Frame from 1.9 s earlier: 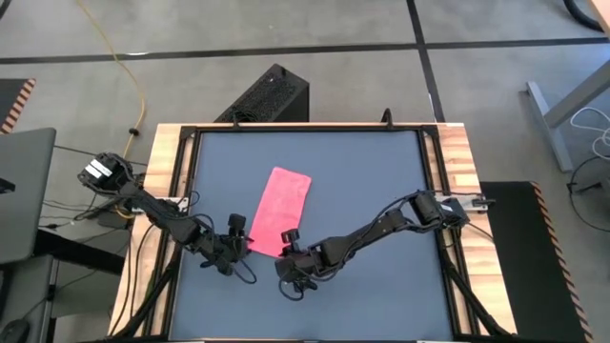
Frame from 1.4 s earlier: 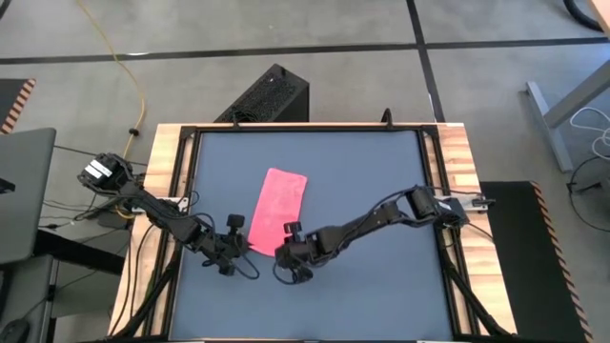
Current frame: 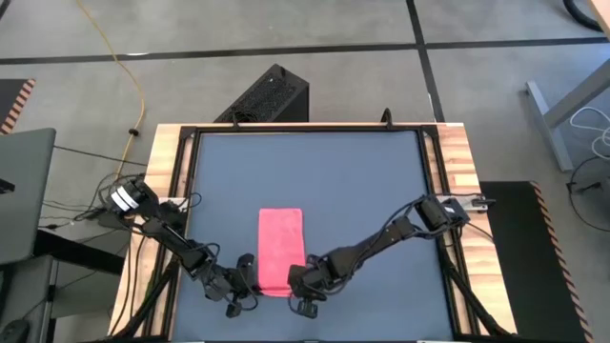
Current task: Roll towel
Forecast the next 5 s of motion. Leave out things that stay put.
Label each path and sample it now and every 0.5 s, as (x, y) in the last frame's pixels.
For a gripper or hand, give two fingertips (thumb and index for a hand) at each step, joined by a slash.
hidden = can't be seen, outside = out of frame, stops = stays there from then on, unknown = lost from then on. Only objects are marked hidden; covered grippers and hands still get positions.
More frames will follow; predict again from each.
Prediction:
robot's left gripper: (262, 294)/(262, 294) (261, 301)/(261, 301) (263, 297)/(263, 297) (261, 289)/(261, 289) (261, 288)/(261, 288) (261, 287)/(261, 287) (261, 286)/(261, 286) (258, 291)/(258, 291) (257, 296)/(256, 300) (245, 283)/(243, 289) (243, 286)/(241, 293)
robot's right gripper: (305, 298)/(305, 297) (306, 297)/(307, 292) (298, 302)/(298, 297) (297, 305)/(295, 293) (305, 303)/(301, 285) (298, 298)/(295, 281) (295, 296)/(294, 285) (296, 293)/(296, 293) stops

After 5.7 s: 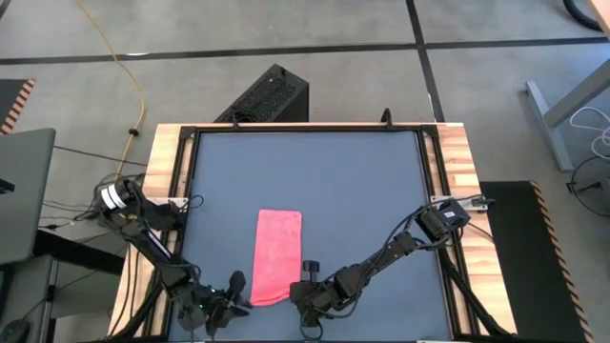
robot's left gripper: (253, 309)/(250, 314) (253, 294)/(251, 300) (257, 299)/(254, 305) (256, 301)/(256, 301) (250, 289)/(250, 289) (250, 293)/(250, 293) (245, 296)/(245, 296) (248, 309)/(248, 309) (260, 311)/(260, 311) (268, 300)/(268, 300) (267, 296)/(267, 296)
robot's right gripper: (294, 294)/(294, 293) (294, 294)/(294, 293) (294, 294)/(294, 293) (296, 296)/(297, 295) (298, 300)/(299, 299) (300, 303)/(300, 302) (300, 304)/(300, 303) (302, 302)/(303, 301) stops

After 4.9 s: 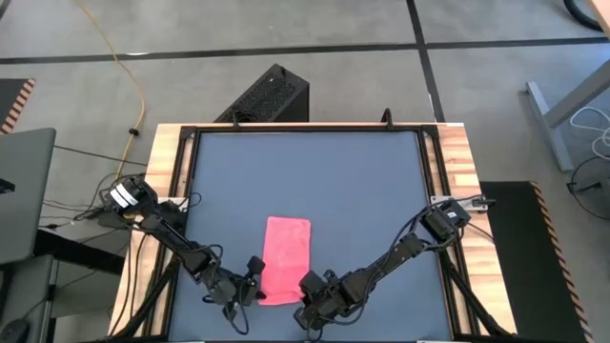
robot's right gripper: (302, 302)/(302, 300) (301, 303)/(306, 297) (304, 303)/(311, 292) (296, 331)/(295, 316) (297, 314)/(297, 300) (298, 308)/(298, 294) (300, 299)/(300, 286) (301, 295)/(302, 285) (299, 297)/(300, 284) (302, 307)/(302, 293) (307, 302)/(306, 288)

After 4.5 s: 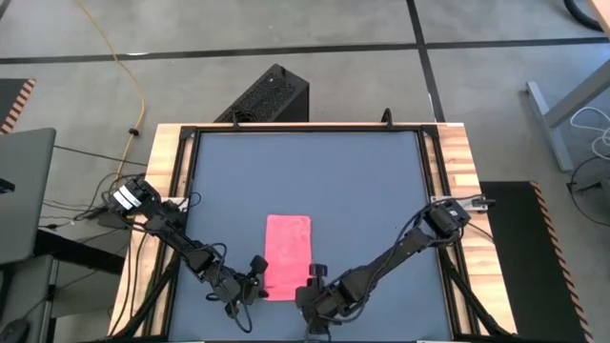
pink towel: (287, 258) (287, 258) (288, 259) (287, 258) (278, 262) (272, 261) (267, 265) (261, 271) stops
robot's left gripper: (269, 294)/(269, 294) (268, 295)/(267, 296) (270, 290)/(264, 300) (265, 288)/(262, 294) (258, 301)/(258, 301) (252, 297)/(252, 297) (245, 304)/(245, 304) (237, 311)/(235, 314) (228, 303)/(225, 307) (235, 295)/(232, 300) (253, 305)/(246, 319)
robot's right gripper: (302, 307)/(302, 293) (307, 302)/(306, 288) (307, 298)/(307, 289) (306, 293)/(307, 288) (305, 297)/(305, 297) (299, 294)/(300, 294) (296, 298)/(296, 297) (291, 296)/(292, 295) (291, 297)/(291, 296) (288, 294)/(289, 294) (287, 291)/(287, 290)

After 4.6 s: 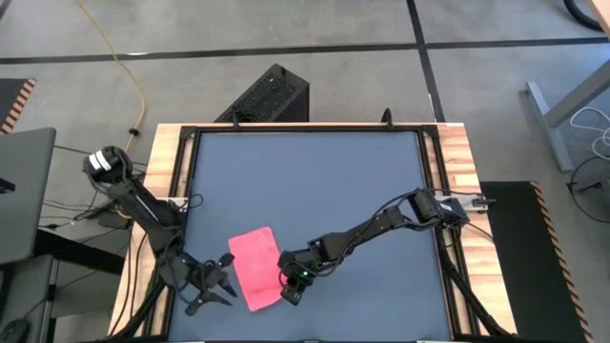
robot's left gripper: (237, 299)/(233, 305) (254, 303)/(247, 318) (258, 293)/(255, 309) (257, 296)/(256, 307) (252, 312)/(252, 312) (250, 313)/(250, 313) (243, 310)/(243, 310) (238, 303)/(238, 303) (234, 301)/(234, 301) (236, 296)/(236, 296) (240, 292)/(240, 292)
robot's right gripper: (288, 293)/(288, 292) (287, 291)/(287, 290) (287, 291)/(287, 290) (287, 290)/(287, 290) (282, 292)/(282, 291) (284, 297)/(286, 291) (257, 253)/(258, 246) (257, 238)/(258, 232) (267, 231)/(268, 229) (275, 224)/(276, 222) (275, 225)/(277, 218)

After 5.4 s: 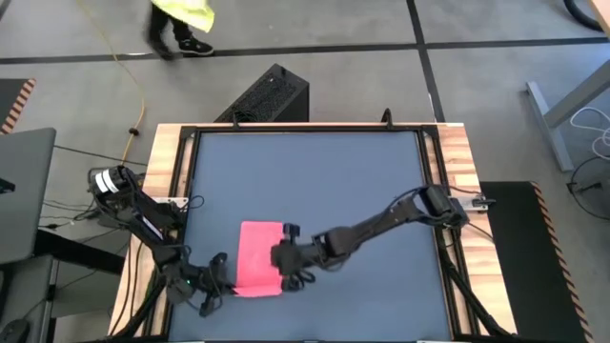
yellow cloth: (188, 10) (238, 28) (303, 44) (369, 74) (488, 111) (515, 186) (548, 264) (579, 305) hidden hidden hidden
human hand: outside outside (313, 18)/(307, 23) (371, 55)/(365, 61) (518, 93)/(512, 102) (542, 161)/(532, 166) (543, 200)/(531, 202) outside outside outside outside
robot's left gripper: (239, 294)/(239, 294) (240, 289)/(240, 289) (242, 288)/(242, 288) (242, 288)/(242, 288) (242, 288)/(242, 288) (242, 287)/(242, 287) (240, 280)/(239, 282) (235, 277)/(234, 279) (254, 280)/(254, 280) stops
robot's right gripper: (270, 264)/(271, 253) (266, 287)/(265, 276) (267, 290)/(267, 278) (271, 292)/(272, 278) (271, 294)/(272, 282) (276, 287)/(276, 286) (275, 283)/(276, 282) (276, 281)/(277, 279) (276, 279)/(277, 278) (274, 282)/(276, 279) (280, 279)/(284, 270)

